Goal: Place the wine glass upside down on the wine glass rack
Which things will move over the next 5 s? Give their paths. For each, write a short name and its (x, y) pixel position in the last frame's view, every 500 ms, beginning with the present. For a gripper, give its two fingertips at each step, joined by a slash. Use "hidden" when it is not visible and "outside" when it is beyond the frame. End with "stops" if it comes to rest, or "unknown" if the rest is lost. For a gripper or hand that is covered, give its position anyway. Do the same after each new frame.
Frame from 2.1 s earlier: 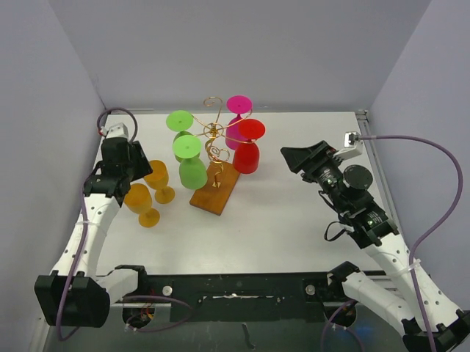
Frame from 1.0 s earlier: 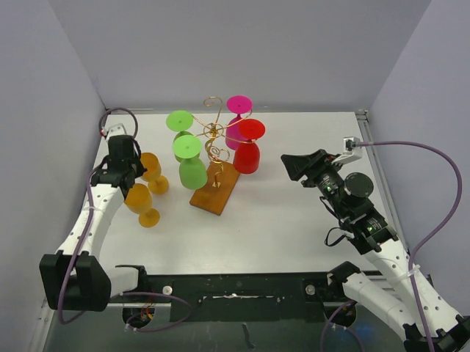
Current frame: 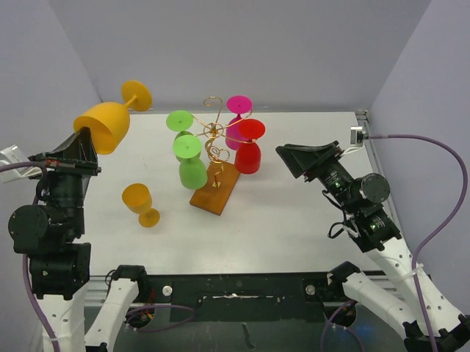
orange wine glass: (109, 121) (142, 106) (163, 105) (171, 117) (173, 125) (188, 132) (221, 154) (243, 178) (247, 186) (241, 180) (238, 178)
robot's left gripper: (86, 124)/(86, 124) (119, 108)/(119, 108) (139, 103)/(139, 103) (145, 114)/(145, 114) (149, 122)/(149, 122) (148, 130)/(150, 134) (148, 148)/(154, 157) (167, 151)/(169, 159) (194, 149)/(194, 151) (225, 160)/(226, 161) (230, 159)/(231, 159)
robot's right gripper: (277, 145)/(284, 144) (252, 145)/(255, 148) (214, 123)/(220, 125) (197, 105)/(200, 109) (197, 105)/(197, 106) (202, 108)/(202, 108) (240, 131)/(241, 131) (250, 167)/(251, 166) (244, 176)/(246, 175) (240, 171)/(241, 170) (236, 172)/(237, 170)

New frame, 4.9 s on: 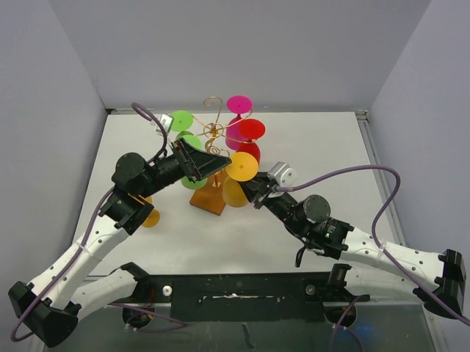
orange wine glass: (239, 179) (237, 177) (238, 174) (241, 169) (237, 162) (234, 160) (231, 155) (224, 154) (219, 159) (214, 169) (220, 172)
robot's left gripper: (229, 158)/(230, 158) (230, 160)/(231, 159) (228, 162)/(228, 162) (233, 153)/(233, 153) (228, 144)/(228, 144) (226, 142)/(226, 142) (220, 139)/(220, 139) (214, 137)/(214, 137) (209, 142)/(209, 142) (205, 154)/(205, 154) (210, 159)/(210, 159)
robot's right gripper: (237, 172)/(238, 170) (234, 171)/(235, 170) (231, 176)/(237, 171) (236, 182)/(248, 170) (247, 184)/(264, 166) (250, 185)/(267, 166) (249, 187)/(266, 168) (249, 188)/(266, 168) (248, 189)/(265, 169) (243, 190)/(260, 170) (242, 190)/(259, 170)

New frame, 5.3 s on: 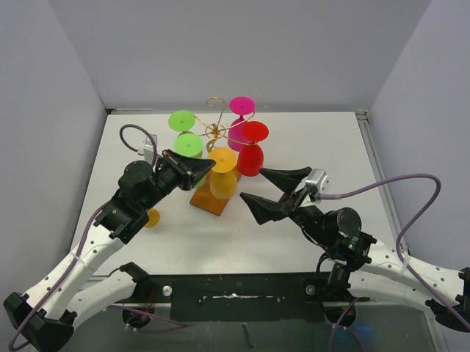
orange wine glass: (140, 204) (140, 204) (140, 204) (140, 204) (140, 204) (140, 203) (135, 195) (110, 169) (100, 137) (123, 115) (147, 111)
robot's left gripper: (214, 161)/(214, 161) (214, 167)/(217, 161) (178, 173)/(188, 171) (148, 184)/(161, 181) (140, 191)/(149, 188) (147, 190)/(149, 189) (144, 188)/(144, 188) (109, 161)/(109, 161) (93, 139)/(93, 139) (112, 119)/(112, 119) (128, 120)/(128, 120)
robot's right gripper: (243, 190)/(259, 170) (243, 189)/(259, 169) (239, 189)/(256, 170) (240, 188)/(257, 170) (240, 188)/(257, 170) (241, 188)/(258, 170) (241, 188)/(258, 171) (236, 184)/(253, 168) (227, 159)/(244, 147) (200, 121)/(214, 120) (177, 108)/(187, 113)

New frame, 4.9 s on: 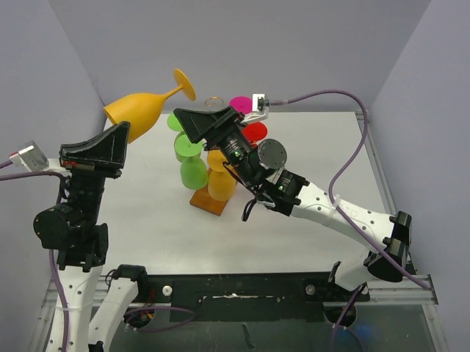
orange wine glass: (144, 109) (153, 114) (158, 117) (173, 117) (198, 113) (211, 112) (202, 118) (193, 124) (187, 117) (187, 84) (183, 82)
robot's left gripper: (126, 118)/(126, 118) (134, 124)/(134, 124) (142, 130)/(142, 130) (143, 132)/(145, 135) (129, 128)/(136, 134) (167, 124)/(167, 129) (174, 128)/(171, 130) (177, 129)/(177, 129) (174, 117)/(174, 117) (182, 82)/(182, 82) (175, 67)/(175, 67)
robot's right gripper: (178, 109)/(190, 113) (184, 97)/(188, 102) (181, 98)/(183, 101) (182, 94)/(182, 95) (212, 87)/(213, 86) (208, 111)/(210, 109) (193, 124)/(194, 122) (181, 134)/(182, 132) (183, 142)/(196, 120) (224, 151)/(245, 126) (242, 162)/(262, 142)

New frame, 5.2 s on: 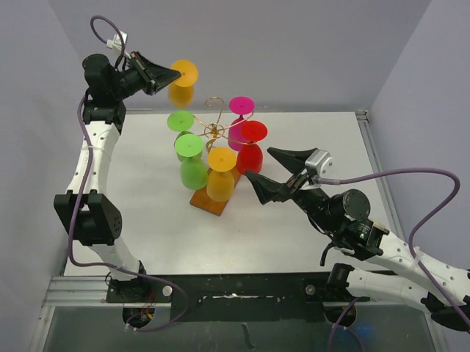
orange wine glass: (183, 84) (193, 96) (199, 108) (203, 111) (208, 112) (215, 112) (215, 109) (213, 106) (205, 109) (209, 116) (213, 120)
robot's left gripper: (179, 72)/(179, 72) (189, 83)/(189, 83) (197, 92)/(197, 92) (200, 97)/(200, 97) (203, 100)/(203, 100) (216, 97)/(216, 97) (217, 93)/(217, 93) (217, 89)/(217, 89) (209, 92)/(209, 92) (200, 95)/(201, 94) (190, 88)/(194, 86)
robot's right gripper: (247, 167)/(266, 149) (251, 168)/(270, 152) (256, 167)/(275, 151) (256, 167)/(275, 151) (257, 167)/(275, 152) (261, 167)/(279, 152) stops

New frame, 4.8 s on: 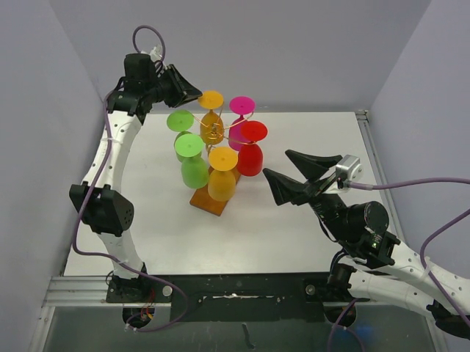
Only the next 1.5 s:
robot's left gripper: (198, 95)/(200, 93) (179, 81)/(185, 78) (133, 104)/(147, 102) (121, 167)/(137, 164)
robot's right gripper: (264, 165)/(283, 151) (264, 159)/(286, 149) (278, 167)/(307, 165) (299, 172)/(331, 174)

